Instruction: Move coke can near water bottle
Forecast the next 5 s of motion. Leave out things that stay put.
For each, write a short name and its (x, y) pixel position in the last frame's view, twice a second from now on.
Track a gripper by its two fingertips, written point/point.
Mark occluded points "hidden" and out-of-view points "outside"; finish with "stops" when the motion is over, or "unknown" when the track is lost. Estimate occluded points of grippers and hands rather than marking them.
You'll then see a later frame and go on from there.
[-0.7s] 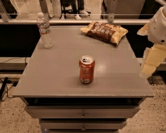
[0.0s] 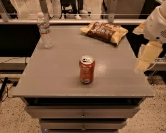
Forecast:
red coke can: (87, 70) (87, 70) (87, 70) (87, 70) (86, 68) (87, 64) (93, 54) (92, 53) (85, 45) (75, 36) (68, 31)
robot gripper: (138, 72)/(133, 32) (115, 78)/(113, 43) (98, 83)/(96, 52) (87, 86)/(85, 57) (82, 81)/(82, 59) (80, 73)/(82, 59) (86, 61)/(88, 49) (85, 59)/(87, 47) (78, 50)/(80, 39) (69, 40)/(71, 31) (61, 34)/(64, 27)

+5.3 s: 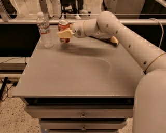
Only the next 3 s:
red coke can: (64, 32) (62, 33) (61, 35) (60, 36) stops
robot gripper: (57, 35)/(60, 28) (55, 36)/(57, 30) (54, 37)/(56, 31) (53, 38)/(56, 31) (53, 40)/(56, 31) (56, 43)/(65, 27) (65, 42)/(78, 24)

